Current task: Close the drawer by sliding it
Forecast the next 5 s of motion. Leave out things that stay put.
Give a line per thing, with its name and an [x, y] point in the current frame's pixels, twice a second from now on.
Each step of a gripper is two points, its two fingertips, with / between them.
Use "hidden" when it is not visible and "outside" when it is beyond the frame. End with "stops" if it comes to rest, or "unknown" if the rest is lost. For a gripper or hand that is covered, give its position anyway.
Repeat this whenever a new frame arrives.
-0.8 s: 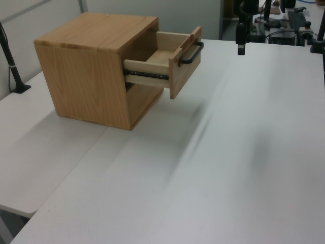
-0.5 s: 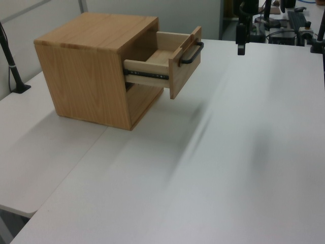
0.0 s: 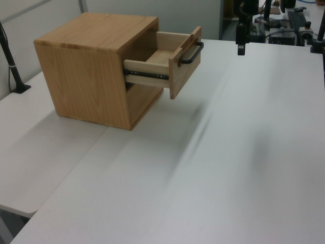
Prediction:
wooden drawer with black handle: [167, 62] [167, 62] [167, 62] [167, 62] [159, 61] [143, 59] [130, 57] [125, 57] stops
gripper: [246, 43]/[241, 55] [244, 50]/[242, 55] [234, 57]/[234, 58] [218, 64]/[218, 65] [196, 69]/[196, 69] [171, 65]/[170, 65] [150, 62]/[150, 62] [146, 60]/[146, 60] [146, 60]/[145, 60] [153, 64]/[153, 64] [184, 65]/[184, 65]

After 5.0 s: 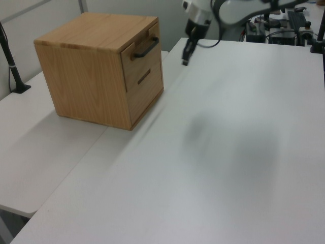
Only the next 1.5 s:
gripper: [184, 65]/[183, 65] [227, 49]/[226, 50] [251, 42]/[250, 44] [254, 35]/[249, 45]

